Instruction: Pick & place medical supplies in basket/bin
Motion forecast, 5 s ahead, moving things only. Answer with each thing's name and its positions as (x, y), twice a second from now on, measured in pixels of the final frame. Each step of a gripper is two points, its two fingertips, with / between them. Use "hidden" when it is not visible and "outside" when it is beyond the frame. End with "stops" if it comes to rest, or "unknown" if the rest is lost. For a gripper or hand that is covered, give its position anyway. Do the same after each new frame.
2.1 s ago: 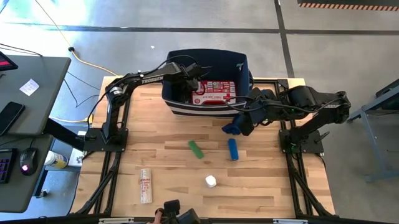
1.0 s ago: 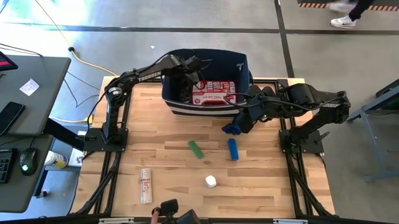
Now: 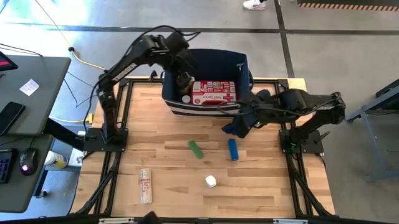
green bandage roll: (196, 149) (196, 149) hidden hidden hidden (196, 149) (197, 149) (197, 143) (189, 86) (198, 71) (185, 89)
robot's left gripper: (179, 66)/(188, 78) (164, 69)/(176, 79) (160, 84)/(171, 97) (137, 93)/(147, 104) (140, 106)/(147, 116) (141, 107)/(147, 117) (143, 108)/(150, 118) (144, 109)/(152, 118) (145, 107)/(153, 117) (147, 104)/(155, 113) (147, 104)/(156, 112)
robot's right gripper: (236, 114)/(238, 112) (211, 127)/(212, 124) (204, 142)/(206, 137) (190, 147)/(195, 141) (192, 152)/(196, 147) (192, 154)/(198, 147) (194, 150)/(197, 146) (191, 152)/(193, 148) (190, 87)/(193, 85) (196, 75)/(199, 73) (184, 95)/(187, 94)

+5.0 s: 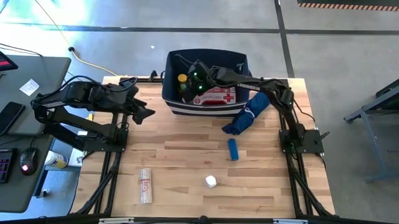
blue bandage roll: (233, 149) (233, 149) (233, 149) (233, 149) (233, 149) (233, 149) (233, 149) (233, 149) (233, 149) (224, 141) (208, 101)
robot's left gripper: (147, 104)/(156, 112) (147, 104)/(157, 112) (147, 104)/(157, 112) (147, 104)/(157, 112) (148, 104)/(157, 113) (150, 104)/(157, 114) (151, 107)/(158, 117) (162, 108)/(169, 119) (165, 109)/(172, 120) (165, 111)/(172, 121) (154, 89)/(161, 100)
robot's right gripper: (184, 95)/(187, 94) (184, 96)/(189, 94) (185, 93)/(192, 91) (203, 89)/(211, 85) (225, 127)/(234, 121) (229, 138)/(239, 132) (230, 150)/(240, 147) (229, 149)/(237, 148) (229, 152)/(235, 151) (217, 149)/(220, 147) (191, 110)/(194, 107)

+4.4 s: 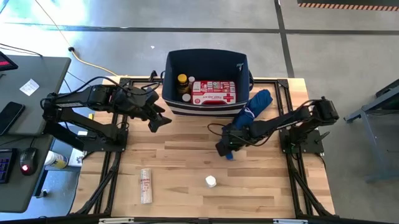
blue bandage roll: (228, 149) (212, 109) (196, 69) (191, 78) (190, 86) (189, 93) (188, 94) hidden hidden hidden hidden
robot's left gripper: (165, 111)/(172, 121) (158, 94)/(164, 104) (151, 86)/(159, 96) (151, 87)/(159, 98) (154, 89)/(162, 100) (158, 93)/(166, 104) (158, 94)/(166, 104) (158, 94)/(166, 104) (158, 94)/(166, 104) (142, 106)/(151, 116) (138, 122)/(148, 132)
robot's right gripper: (222, 151)/(226, 149) (193, 124)/(196, 122) (192, 70)/(194, 70) (182, 84)/(186, 84) (184, 92)/(187, 91) (187, 96)/(190, 96) (186, 98)/(189, 97) (183, 100)/(190, 99) (184, 96)/(191, 94) (195, 85)/(201, 81) (197, 116)/(204, 110)

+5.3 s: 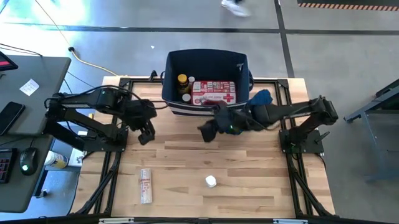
white wrapped gauze roll with red print: (146, 186) (146, 186) (146, 186) (146, 186) (147, 187) (159, 187) (177, 161) (187, 103) (188, 83) (184, 87) (183, 91)
robot's left gripper: (147, 127)/(154, 139) (140, 137)/(152, 146) (132, 161)/(147, 165) (135, 174)/(151, 175) (142, 181)/(156, 182) (152, 184)/(160, 184) (184, 160)/(190, 161) (197, 90)/(202, 93) (186, 73)/(192, 75) (183, 81)/(189, 83) (181, 82)/(188, 84)
robot's right gripper: (198, 127)/(206, 123) (203, 146)/(209, 139) (211, 166)/(215, 155) (216, 166)/(220, 155) (216, 166)/(220, 154) (218, 167)/(221, 156) (223, 165)/(226, 154) (223, 136)/(230, 127) (216, 114)/(224, 107) stops

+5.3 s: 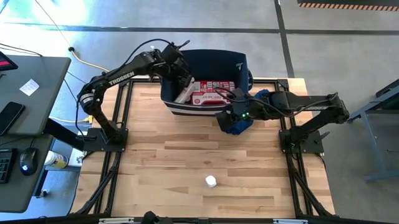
robot's left gripper: (180, 83)/(190, 87) (184, 63)/(193, 67) (183, 62)/(190, 69) (183, 86)/(189, 93) (177, 120)/(183, 126) (176, 135)/(182, 142) stops
robot's right gripper: (216, 114)/(223, 108) (226, 117)/(234, 112) (227, 133)/(234, 126) (217, 155)/(223, 147) (212, 180)/(216, 169) (208, 183)/(214, 173) (205, 182)/(212, 170) (206, 187)/(213, 175) (208, 187)/(214, 176) stops

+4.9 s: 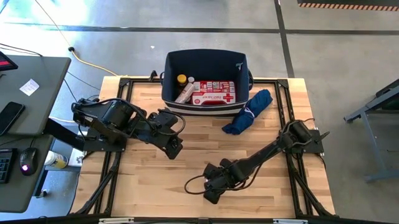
white pill bottle with blue label: hidden (206, 164) (197, 106) (195, 82) (192, 92) (189, 102) (190, 101) stops
robot's left gripper: (177, 134)/(183, 141) (177, 134)/(182, 141) (170, 113)/(175, 120) (154, 79)/(161, 86) (156, 69)/(162, 75) (160, 68)/(165, 75) (161, 70)/(166, 77) (161, 73)/(167, 79) (161, 73)/(166, 79) (168, 78)/(172, 84) (162, 95)/(165, 100)
robot's right gripper: (210, 187)/(213, 180) (205, 169)/(209, 163) (199, 110)/(203, 105) (195, 82)/(200, 79) (189, 96)/(193, 94) (187, 103)/(192, 101) (189, 100)/(195, 97) (188, 98)/(195, 95) (201, 90)/(207, 86) (213, 114)/(219, 106) (244, 109)/(245, 109)

